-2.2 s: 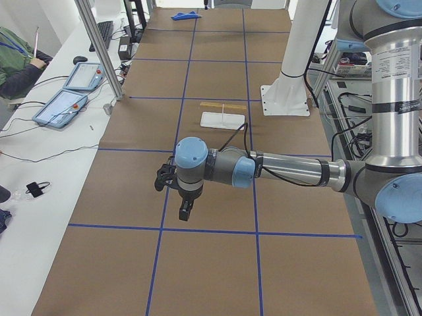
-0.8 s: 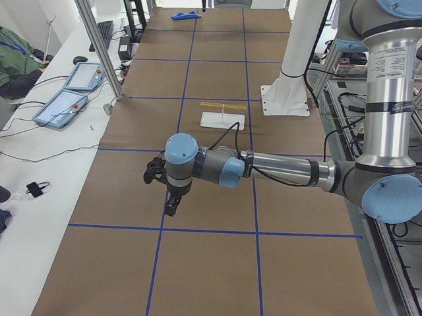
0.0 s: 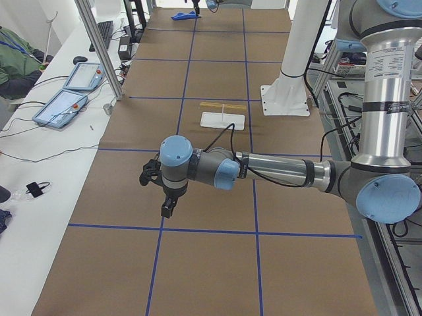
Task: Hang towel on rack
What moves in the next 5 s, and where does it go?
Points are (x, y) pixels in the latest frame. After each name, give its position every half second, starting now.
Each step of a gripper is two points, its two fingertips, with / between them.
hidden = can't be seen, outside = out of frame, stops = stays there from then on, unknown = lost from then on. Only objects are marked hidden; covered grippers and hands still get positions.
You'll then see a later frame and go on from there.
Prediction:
blue towel: (185, 16) (185, 16) (185, 16) (185, 16) (185, 16) (185, 16) (185, 16) (185, 16) (182, 15) (179, 16) (175, 22)
robot's right gripper: (199, 19)/(196, 10) (198, 20)/(196, 12) (200, 21)/(199, 13) (201, 20)/(200, 14) (200, 19)/(199, 15) (200, 19)/(199, 15) (200, 18)/(200, 15) (200, 17)/(200, 17) (197, 15)/(197, 15) (190, 12)/(190, 12) (181, 4)/(181, 3)

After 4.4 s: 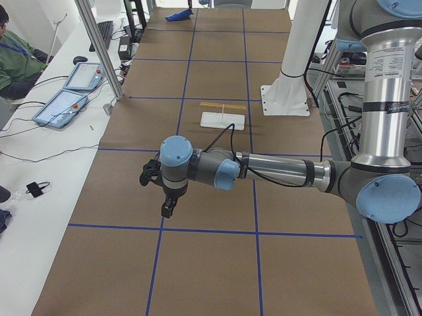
blue towel: (179, 15) (175, 21) (171, 26) (171, 36) (177, 48) (186, 56) (195, 63) (199, 65) (203, 66) stops
robot's left gripper: (169, 214)/(180, 193) (169, 213)/(179, 192) (167, 208)/(177, 187) (157, 183)/(165, 162) (152, 159)/(161, 140) (162, 117)/(165, 98) (174, 89)/(172, 71) (185, 81)/(183, 63) (192, 78)/(189, 61) (194, 76)/(192, 64) (194, 76)/(192, 65)
robot's right gripper: (192, 13)/(192, 13) (182, 5)/(182, 4) (176, 10)/(176, 9) (178, 23)/(178, 23) (182, 40)/(182, 40) (191, 51)/(191, 51) (201, 56)/(201, 56) (206, 58)/(206, 58) (208, 57)/(207, 57) (209, 58)/(208, 58) (210, 60)/(210, 60)

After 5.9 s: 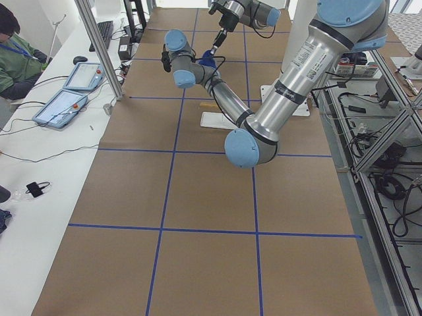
robot's left gripper: (193, 77)/(192, 67) (193, 74)/(193, 69) (194, 70)/(194, 70) (194, 71)/(194, 70) (195, 77)/(193, 61) (198, 74)/(195, 57) (201, 73)/(198, 59) (200, 66)/(200, 65) stops
robot's right gripper: (212, 56)/(212, 56) (212, 57)/(212, 57) (212, 57)/(211, 57) (213, 54)/(213, 54) (213, 51)/(213, 51) (210, 51)/(210, 51) (209, 50)/(209, 51) (209, 51)/(209, 51) (211, 52)/(210, 52) (220, 53)/(218, 54) (217, 55)/(216, 52)

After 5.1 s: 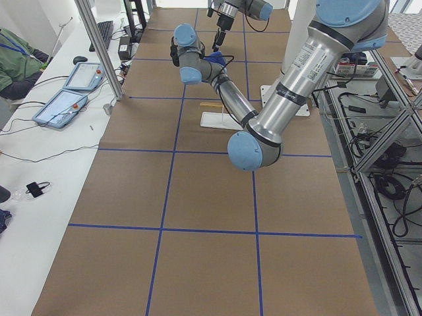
blue towel: (215, 64) (221, 70) (227, 76) (225, 86) (219, 95) (214, 102) (212, 107) stops
robot's left gripper: (202, 64)/(202, 64) (207, 65)/(207, 65) (218, 74)/(218, 74) (216, 83)/(216, 83) (209, 91)/(209, 91) (205, 98)/(205, 98) (205, 103)/(205, 101) (200, 104)/(203, 91) (181, 101)/(185, 85) (161, 121)/(168, 107) (147, 153)/(159, 138)
robot's right gripper: (215, 55)/(214, 52) (198, 62)/(198, 54) (188, 57)/(187, 49) (182, 51)/(180, 43) (180, 50)/(178, 42) (180, 50)/(178, 41) (180, 49)/(178, 41) (179, 48)/(177, 39) (177, 43)/(175, 35) (177, 29)/(176, 22) (187, 19)/(186, 12)

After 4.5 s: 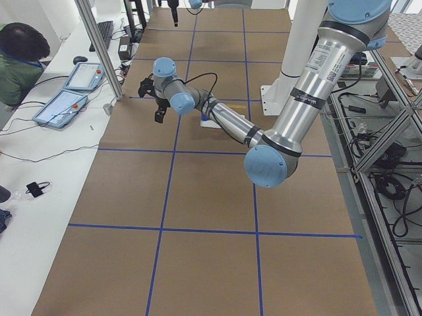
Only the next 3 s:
robot's left gripper: (160, 123)/(167, 108) (147, 155)/(159, 141) (155, 218)/(169, 198) (165, 237)/(177, 214) (172, 231)/(185, 208) stops
robot's right gripper: (178, 28)/(176, 21) (188, 19)/(186, 12) (199, 14)/(196, 7) (199, 12)/(196, 6) stops

